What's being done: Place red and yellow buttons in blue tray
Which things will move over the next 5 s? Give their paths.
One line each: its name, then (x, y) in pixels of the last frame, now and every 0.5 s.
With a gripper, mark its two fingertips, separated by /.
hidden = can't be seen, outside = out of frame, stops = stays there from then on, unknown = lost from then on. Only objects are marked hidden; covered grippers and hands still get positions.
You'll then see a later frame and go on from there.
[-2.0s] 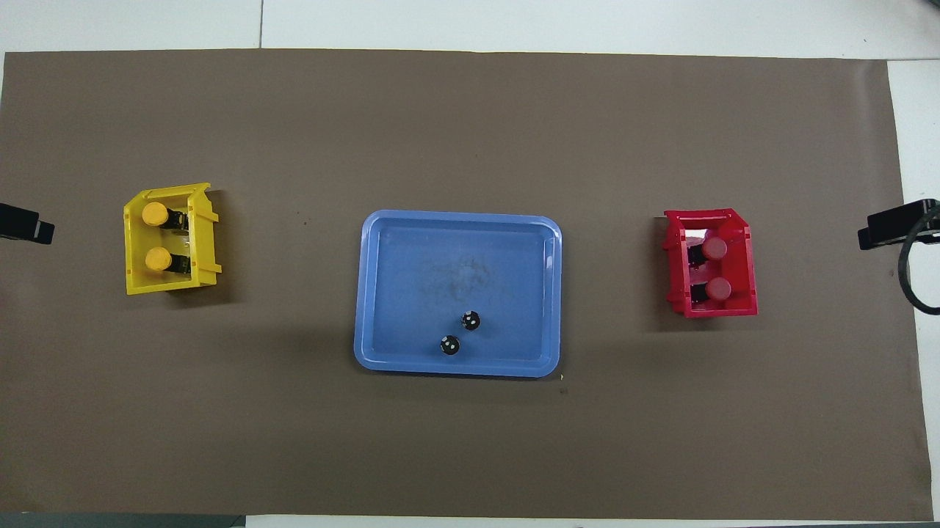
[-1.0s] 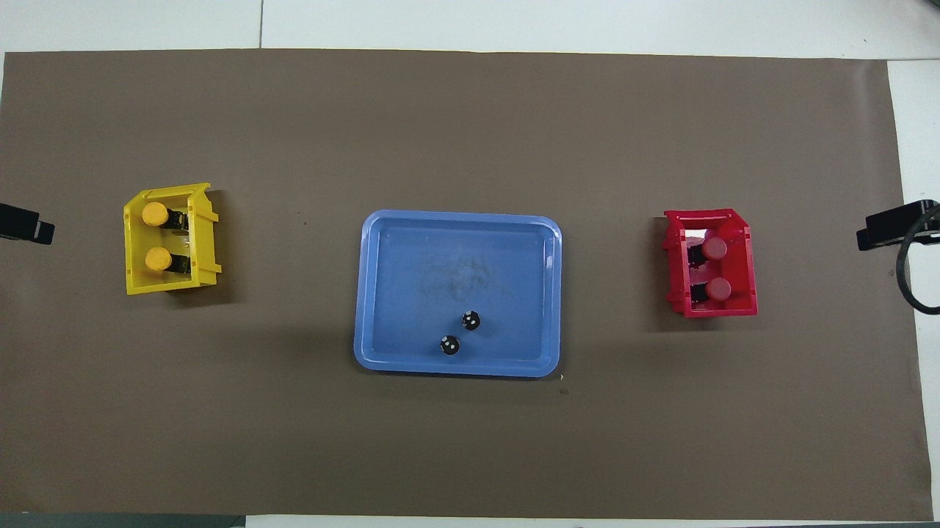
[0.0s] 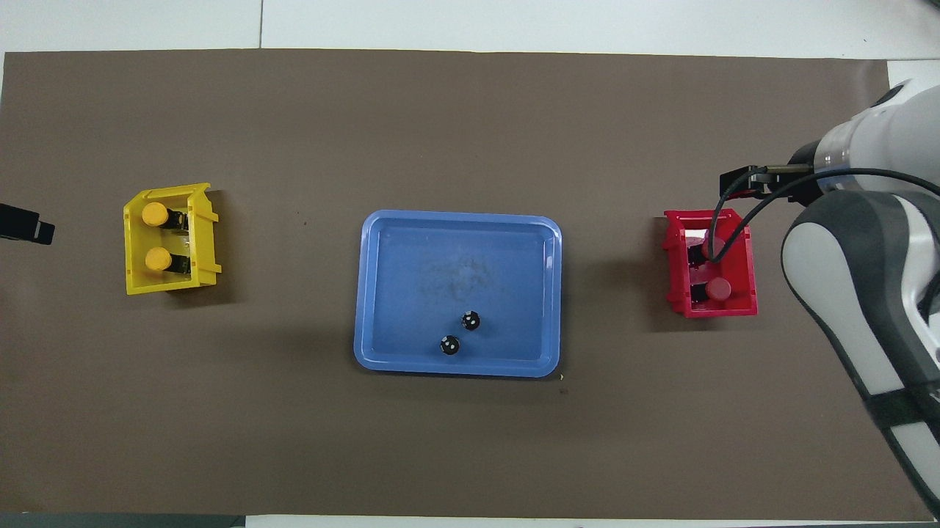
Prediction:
red push button: (708, 251) (708, 251) (708, 251) (708, 251) (708, 251) (711, 251) (728, 235) (687, 199) hidden hidden hidden
robot's right gripper: (786, 193)/(725, 191) (743, 216)/(701, 215) (739, 232)/(698, 232) (734, 239)/(695, 238) (733, 242)/(695, 242) (725, 246)/(697, 246) (736, 235)/(711, 235) (698, 188)/(669, 188) (519, 226)/(493, 221) (482, 260)/(458, 256) (498, 255)/(458, 248)

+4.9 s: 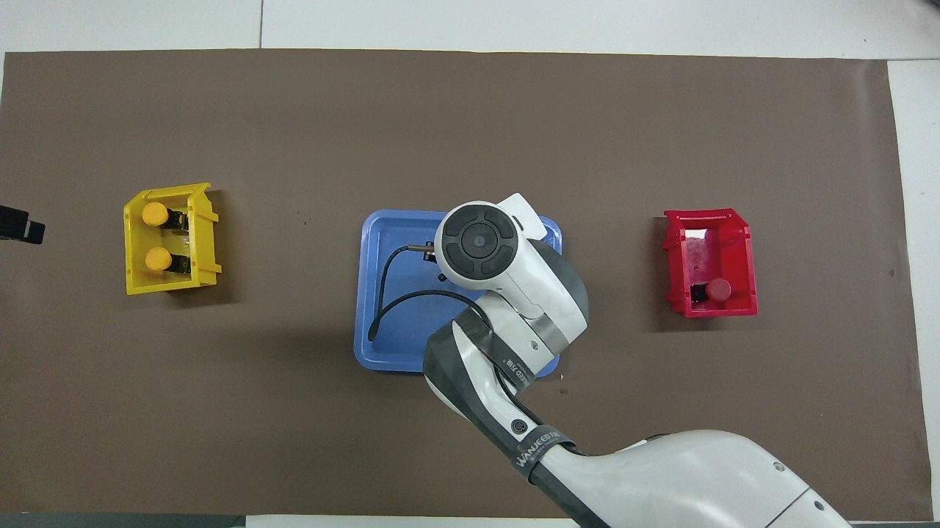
red push button: (712, 290) hidden (712, 290) (712, 290) (712, 290) (712, 290) (712, 290) (712, 290) (722, 278) (739, 239) (698, 222)
yellow push button: (164, 217) (164, 217) (164, 217) (164, 217) (164, 217) (164, 216) (170, 212) (283, 218) (381, 236) (432, 267) (436, 272)
robot's left gripper: (31, 233)/outside (44, 207)/outside (121, 194)/(77, 194) (151, 191)/(114, 195) (162, 200)/(127, 205) (170, 201)/(140, 205) (149, 189)/(126, 192) (240, 164)/(215, 171) (400, 230)/(377, 237) (428, 250)/(407, 256) (437, 252)/(413, 259)
robot's right gripper: (490, 262)/(459, 257) (649, 197)/(590, 193) (765, 241)/(709, 246) (762, 261)/(715, 265) (746, 270)/(706, 273) (740, 277)/(702, 281) (732, 281)/(696, 284) (727, 285)/(699, 287) (736, 278)/(712, 280) (762, 234)/(734, 236) (705, 215)/(676, 215)

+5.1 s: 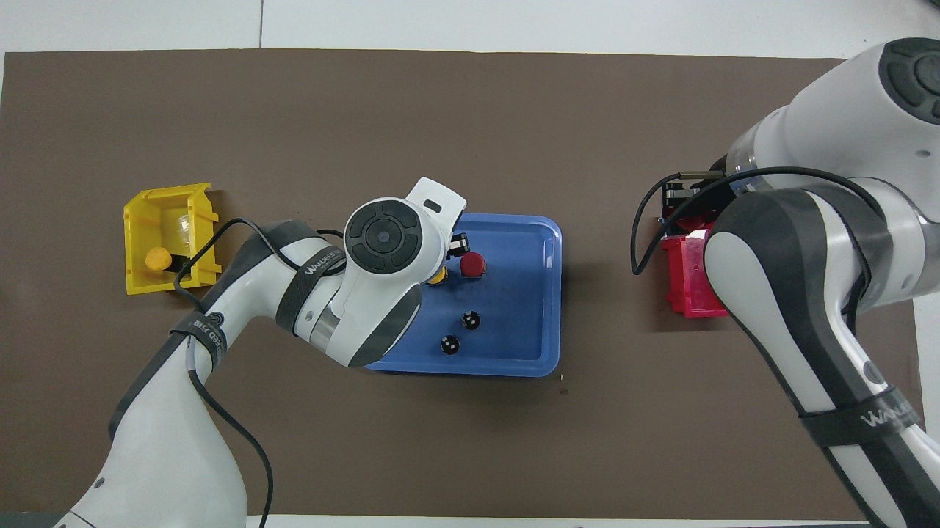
red push button: (686, 220) (603, 213) (534, 256) (523, 270) stops
yellow push button: (167, 261) hidden (167, 261) (167, 261) (167, 261) (167, 261) (167, 261) (148, 244) (240, 233) (354, 252) (386, 265)
robot's left gripper: (439, 250)/(406, 260) (375, 219)/(314, 231) (161, 200)/(89, 198) (149, 204)/(92, 206) (166, 231)/(125, 232) (177, 250)/(137, 251) (173, 252)/(135, 254) (159, 242)/(134, 243) (205, 202)/(176, 209) (376, 246)/(353, 253) (387, 250)/(364, 257)
robot's right gripper: (697, 216)/(668, 215) (615, 210)/(588, 205) (541, 249)/(517, 246) (540, 266)/(517, 263) (559, 258)/(514, 253) (776, 185)/(702, 170) (920, 225)/(833, 213) (910, 244)/(824, 240) (922, 245)/(836, 241) stops

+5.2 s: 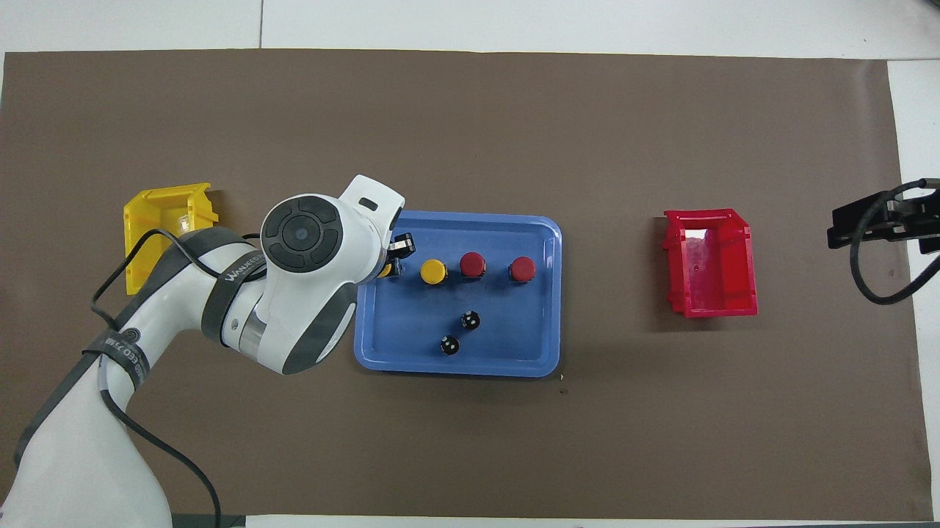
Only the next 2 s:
robot's left gripper: (386, 254)/(364, 261) (397, 253)/(365, 263) (378, 240)/(323, 256) (206, 236)/(137, 237) (99, 254)/(19, 251)

